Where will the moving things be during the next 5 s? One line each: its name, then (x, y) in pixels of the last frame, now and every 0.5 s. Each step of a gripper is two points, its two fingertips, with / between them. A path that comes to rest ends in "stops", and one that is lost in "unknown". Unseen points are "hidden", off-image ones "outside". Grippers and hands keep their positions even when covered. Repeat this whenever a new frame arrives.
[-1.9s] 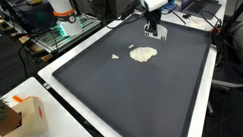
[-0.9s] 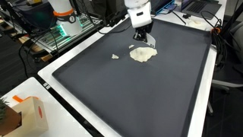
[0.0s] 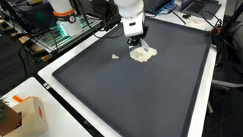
white dough scraper: (144, 44) (142, 45) (143, 43) (143, 39) (144, 34) (146, 30) (148, 27) (150, 24) (152, 32) (155, 40) (157, 46)
gripper: (140, 46)/(140, 45) (139, 47)/(139, 46) (139, 45)/(139, 45) (140, 42)/(140, 41) (142, 37)/(143, 36) (146, 31)/(146, 30) (149, 27)/(149, 26) (149, 27)/(149, 27) (150, 37)/(151, 37) (154, 46)/(154, 46) (156, 50)/(156, 50)

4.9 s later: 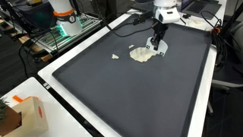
white dough scraper: (157, 46) (157, 46) (155, 46) (152, 45) (147, 44) (142, 43) (138, 42) (139, 43) (145, 44) stops
large flat dough piece: (143, 54) (143, 54) (142, 54) (140, 54) (137, 54) (134, 54) (132, 54) (132, 54) (135, 55) stops
gripper: (156, 50)/(156, 50) (156, 50)/(156, 50) (155, 50)/(155, 50) (151, 49)/(151, 49) (146, 48)/(147, 47) (141, 46)/(142, 46) (137, 46)/(137, 45) (139, 46)/(139, 46) (145, 48)/(145, 48) (150, 50)/(150, 50) (148, 50)/(148, 49)

